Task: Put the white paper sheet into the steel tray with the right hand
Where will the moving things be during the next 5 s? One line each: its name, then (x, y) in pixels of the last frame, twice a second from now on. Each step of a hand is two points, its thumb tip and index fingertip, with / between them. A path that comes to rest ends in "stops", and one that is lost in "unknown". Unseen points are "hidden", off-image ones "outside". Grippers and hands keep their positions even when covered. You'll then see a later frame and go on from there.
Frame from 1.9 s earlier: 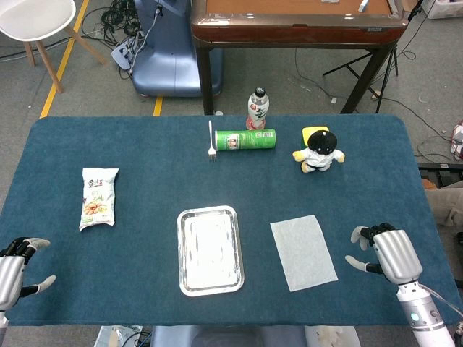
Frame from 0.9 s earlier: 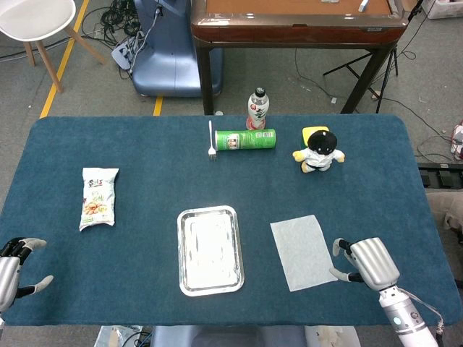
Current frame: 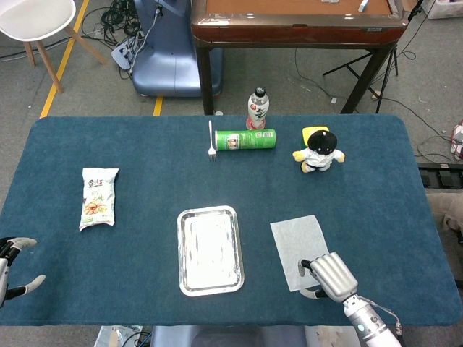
white paper sheet: (303, 252) (303, 252) (303, 252) (303, 252) (303, 252) (304, 250) (305, 245) (306, 241) (307, 238) (305, 237) (299, 230)
right robot hand: (300, 291)/(302, 275) (297, 293)/(295, 276) (298, 293)/(294, 274) (297, 293)/(292, 273) (296, 292)/(292, 272) (296, 288)/(292, 268) (296, 281)/(293, 266) (296, 274)/(293, 265) (296, 268)/(294, 265) (294, 263)/(294, 262) (291, 249)/(291, 247)

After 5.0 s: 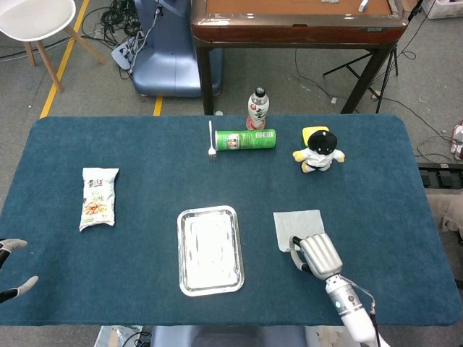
white paper sheet: (300, 231) (287, 227) (273, 219) (248, 216) (225, 218) (213, 226) (211, 231) (210, 232) (211, 232) (209, 235) (208, 244)
left robot hand: (38, 277)/(28, 243) (36, 277)/(25, 244) (34, 278)/(23, 244) (32, 279)/(20, 245) (30, 280)/(17, 246) (27, 280)/(14, 246) (25, 280)/(12, 246) stops
right robot hand: (292, 249)/(292, 248) (281, 236)/(281, 234) (265, 224)/(265, 220) (241, 219)/(240, 215) (218, 226)/(216, 221) (203, 240)/(201, 235) (198, 246)/(196, 242) (198, 248)/(196, 244) (200, 246)/(198, 242) (202, 255)/(195, 237) (203, 264)/(190, 231)

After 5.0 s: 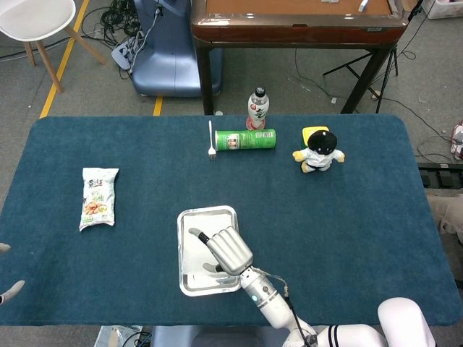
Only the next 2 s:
left robot hand: (24, 281)/(10, 247) (27, 281)/(14, 247) (30, 281)/(17, 247) (35, 280)/(25, 247) (43, 280)/(34, 247)
right robot hand: (203, 265)/(190, 231) (208, 266)/(193, 230) (242, 252)/(245, 239) (303, 254)/(306, 239) (338, 259)/(343, 239)

